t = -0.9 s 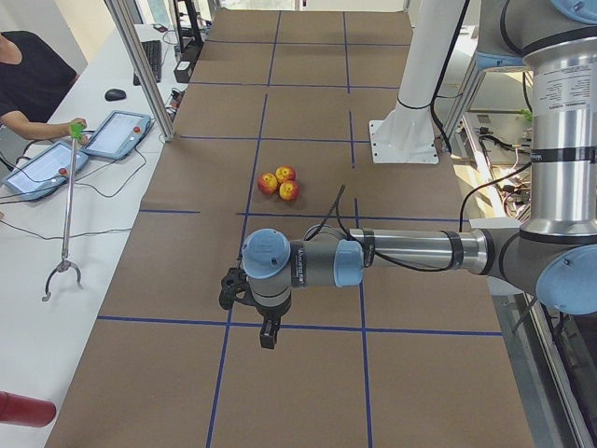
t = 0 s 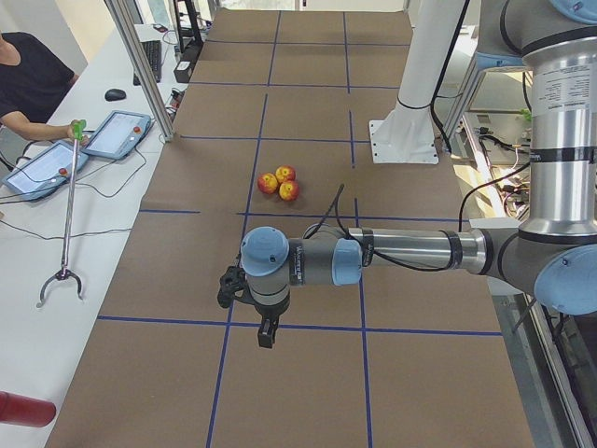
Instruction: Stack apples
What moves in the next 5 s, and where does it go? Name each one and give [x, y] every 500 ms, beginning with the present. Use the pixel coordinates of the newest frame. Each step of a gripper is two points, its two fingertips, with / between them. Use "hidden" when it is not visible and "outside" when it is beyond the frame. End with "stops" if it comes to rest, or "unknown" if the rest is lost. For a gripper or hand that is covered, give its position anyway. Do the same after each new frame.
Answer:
red-yellow apple: hidden hidden hidden [276, 250] [276, 250] [276, 244] [276, 228] [272, 191] [272, 176] [276, 173] [280, 170]
robot gripper: [266, 346]/[269, 322] [269, 317]/[272, 295] [272, 287]/[274, 268] [275, 260]/[277, 244] [275, 259]/[276, 245] [276, 253]/[276, 240] [277, 238]/[276, 225] [274, 202]/[272, 189] [275, 187]/[272, 174] [279, 184]/[275, 172] [283, 182]/[278, 169]

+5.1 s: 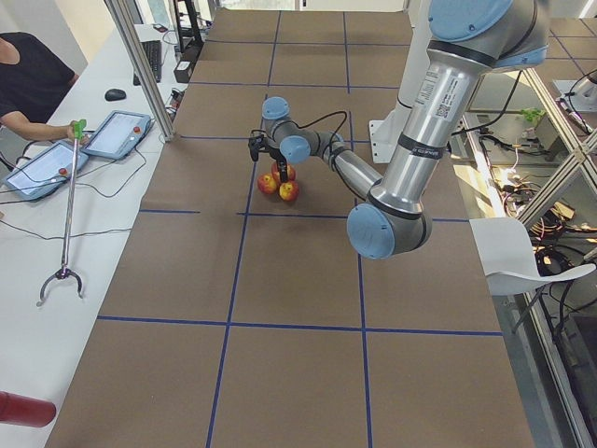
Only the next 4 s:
robot gripper: [284, 181]/[279, 169] [273, 193]/[272, 179] [262, 205]/[264, 189] [258, 253]/[262, 234] [258, 318]/[262, 295] [259, 359]/[263, 335] [264, 358]/[266, 334] stops

